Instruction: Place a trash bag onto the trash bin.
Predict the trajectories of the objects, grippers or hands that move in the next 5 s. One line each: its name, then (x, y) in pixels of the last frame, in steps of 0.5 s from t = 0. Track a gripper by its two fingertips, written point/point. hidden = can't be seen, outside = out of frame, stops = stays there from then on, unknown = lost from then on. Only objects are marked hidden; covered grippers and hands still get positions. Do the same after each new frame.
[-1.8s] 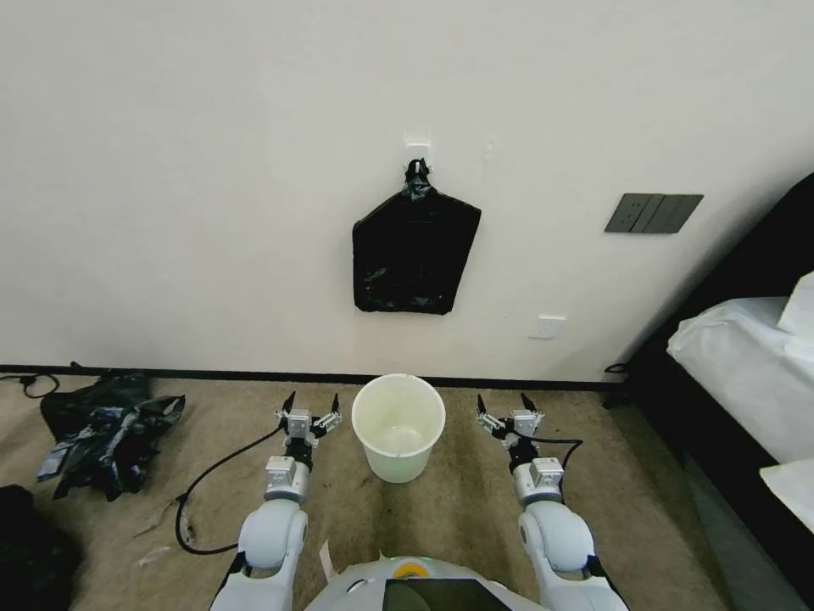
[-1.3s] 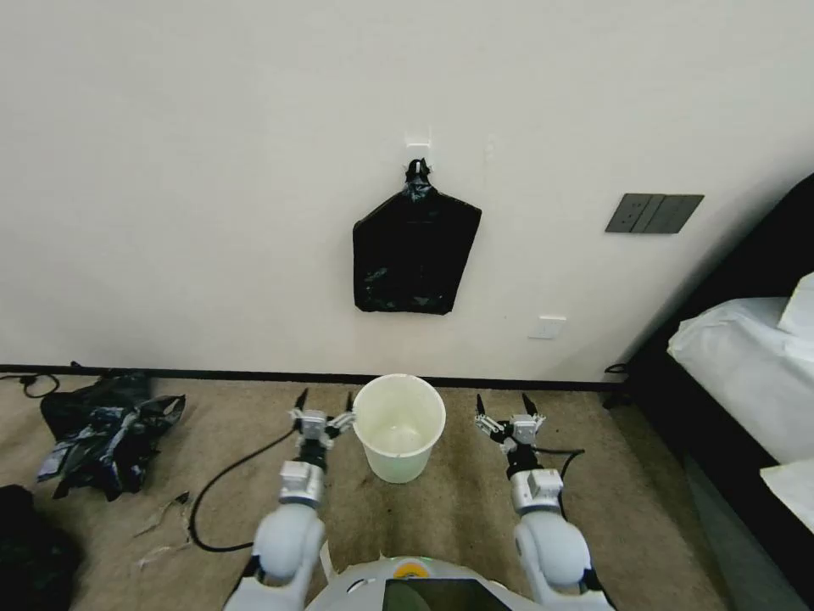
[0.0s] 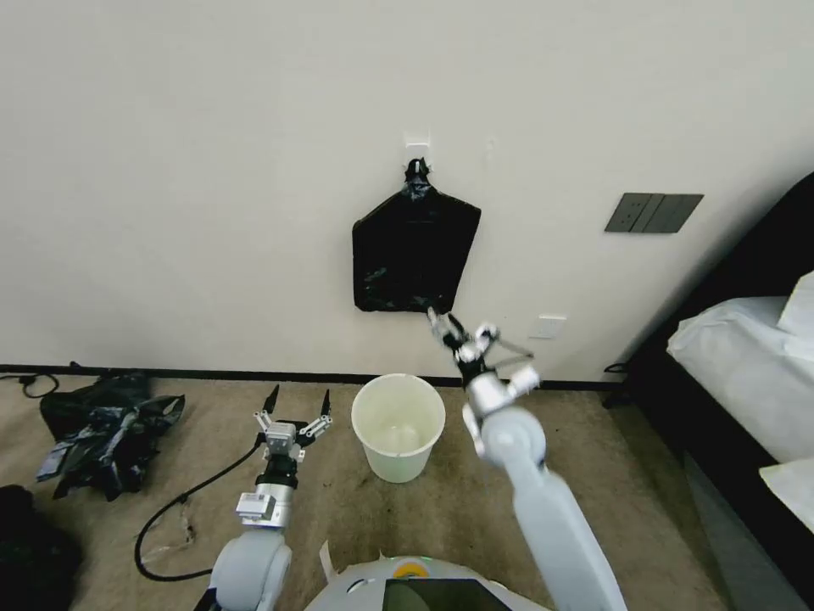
black plastic trash bag: (415, 251) (415, 251) (414, 251) (413, 251) (412, 251) (412, 251) (412, 255) (415, 261) (415, 269) stops
robot's left gripper: (279, 386)/(328, 390) (280, 389)/(329, 393) (277, 388)/(327, 391) (280, 389)/(329, 392) (281, 387)/(330, 390) (282, 387)/(331, 390) (289, 385)/(337, 388) (290, 382)/(339, 386) (294, 376)/(344, 381) stops
robot's right gripper: (448, 307)/(428, 293) (433, 229)/(425, 199) (422, 203)/(409, 171) (422, 192)/(415, 172) (419, 189)/(419, 188) (414, 212)/(414, 212) (407, 269)/(407, 269) (399, 306)/(399, 306) (399, 338)/(399, 338) (396, 359)/(396, 359) (392, 371)/(392, 371)

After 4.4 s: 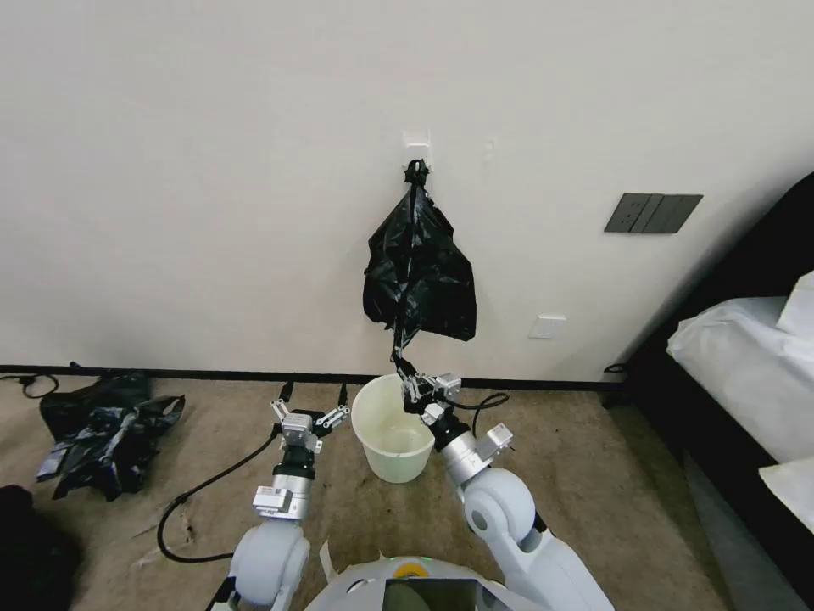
black plastic trash bag: (418, 272) (416, 275) (416, 276) (415, 272) (414, 267) (412, 262) (412, 261) stops
robot's left gripper: (295, 374)/(345, 379) (298, 374)/(347, 379) (301, 375)/(349, 380) (316, 355)/(366, 364) (370, 295)/(416, 323) (409, 261)/(449, 296) (410, 254)/(441, 284) (410, 258)/(421, 268) (403, 252)/(403, 252) (384, 225)/(384, 225) (370, 238)/(370, 238)
robot's right gripper: (397, 356)/(397, 356) (394, 368)/(393, 368) (392, 377)/(392, 377) (406, 346)/(406, 346) (418, 335)/(418, 335) (423, 333)/(423, 333) (424, 333)/(424, 333) (423, 336)/(423, 336) (430, 328)/(430, 328) (459, 336)/(437, 338) (479, 303)/(441, 303)

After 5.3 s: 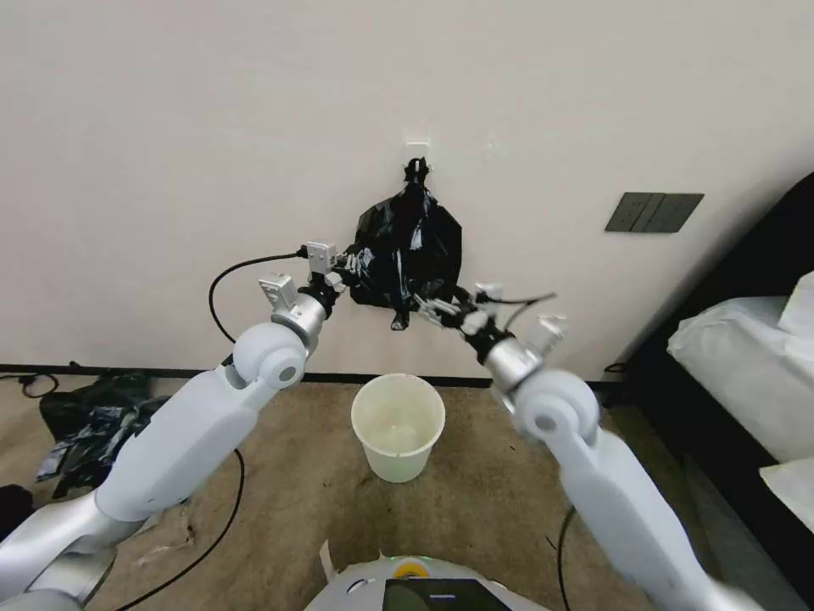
black plastic trash bag: (407, 256) (406, 256) (405, 256) (404, 256) (406, 260) (406, 266) (396, 295) (402, 343) (395, 363) (396, 369) (401, 385)
robot's left gripper: (364, 238)/(364, 238) (363, 240)/(363, 240) (369, 241)/(369, 241) (368, 238)/(369, 238) (355, 248)/(355, 248) (352, 258)/(352, 258) (353, 279)/(354, 279) (366, 268)/(366, 268) (372, 273)/(372, 273) (376, 283)/(377, 283) (376, 338)/(376, 338)
robot's right gripper: (447, 281)/(410, 282) (419, 263)/(386, 260) (405, 262)/(386, 261) (397, 264)/(397, 264) (434, 252)/(434, 252) (446, 275)/(446, 275) (443, 288)/(442, 288) (441, 297)/(441, 297) (431, 302)/(431, 302) (431, 305)/(431, 305) (434, 344)/(434, 344)

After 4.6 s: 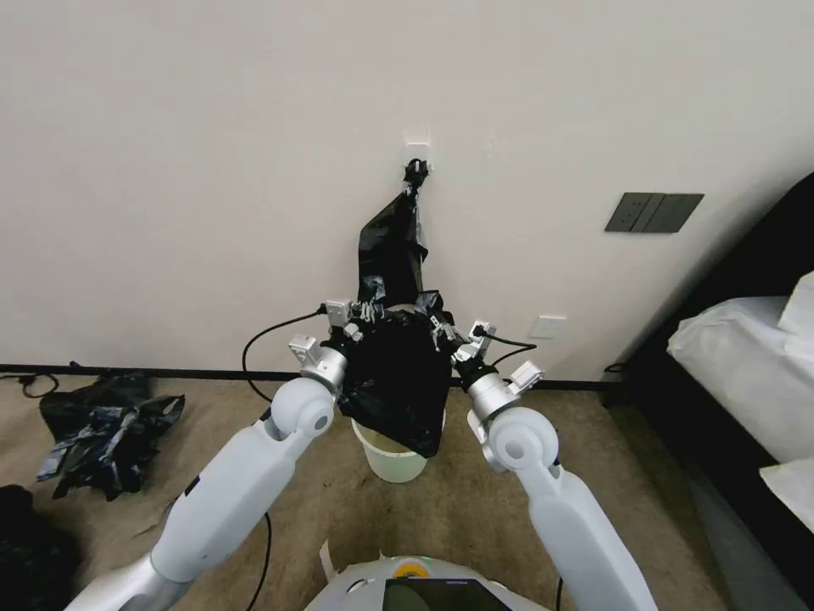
black plastic trash bag: (397, 370) (402, 388) (403, 400) (400, 416) (397, 424) (397, 435) stops
robot's left gripper: (375, 287)/(375, 287) (374, 346)/(374, 346) (369, 387)/(369, 387) (363, 425)/(363, 425) (351, 417)/(351, 417) (339, 431)/(339, 431) (340, 436)/(341, 436) (341, 429)/(341, 429) (339, 419)/(339, 419) (331, 429)/(336, 429) (311, 432)/(338, 432)
robot's right gripper: (430, 308)/(430, 308) (434, 358)/(434, 358) (439, 400)/(439, 400) (433, 434)/(433, 434) (445, 443)/(444, 443) (452, 465)/(452, 465) (452, 462)/(452, 461) (451, 456)/(451, 456) (450, 450)/(450, 450) (451, 457)/(448, 455) (470, 468)/(445, 465)

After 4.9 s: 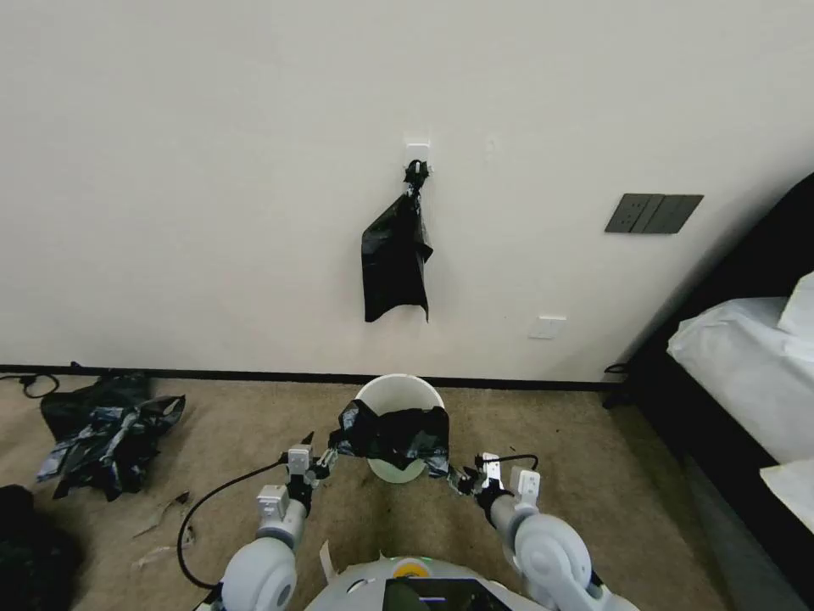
robot's left gripper: (314, 434)/(336, 434) (311, 428)/(347, 439) (324, 427)/(350, 462) (327, 423)/(340, 468) (329, 431)/(334, 482) (293, 394)/(318, 435) (262, 373)/(297, 399) (256, 369)/(297, 386) (264, 404)/(309, 410) (261, 426)/(309, 430) (267, 429)/(315, 432)
robot's right gripper: (465, 468)/(446, 463) (469, 460)/(432, 473) (468, 442)/(433, 466) (458, 426)/(428, 461) (452, 430)/(427, 472) (481, 421)/(452, 456) (474, 442)/(447, 484) (494, 397)/(456, 431) (467, 365)/(438, 386) (426, 355)/(405, 375) (420, 366)/(404, 389)

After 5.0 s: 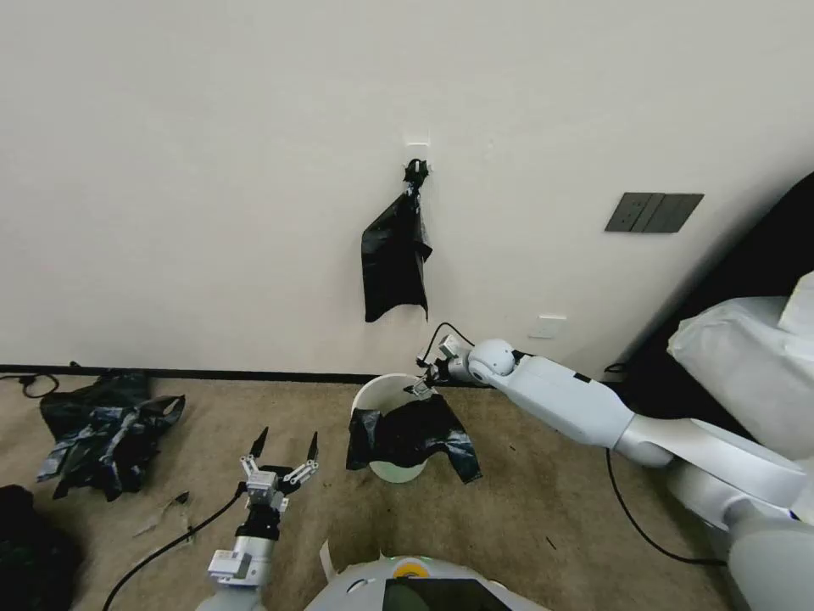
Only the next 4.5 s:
black plastic trash bag: (410, 435) (410, 435) (406, 437) (403, 438) (410, 437) (409, 433) (403, 432) (398, 436) (392, 433) (392, 432)
white plastic trash bin: (398, 426) (398, 426) (397, 426) (401, 422) (417, 420) (427, 423) (424, 426) (418, 429) stops
robot's left gripper: (267, 429)/(315, 432) (267, 427)/(315, 430) (265, 423)/(313, 425) (263, 422)/(311, 422) (275, 419)/(321, 420) (285, 417)/(329, 419) stops
robot's right gripper: (420, 366)/(404, 389) (414, 372)/(407, 383) (410, 381)/(409, 384) (420, 378)/(418, 379) (442, 391)/(440, 392) (469, 403)/(466, 402) (463, 418)/(461, 417) (459, 427)/(457, 426) (466, 425)/(449, 417) (483, 395)/(444, 395)

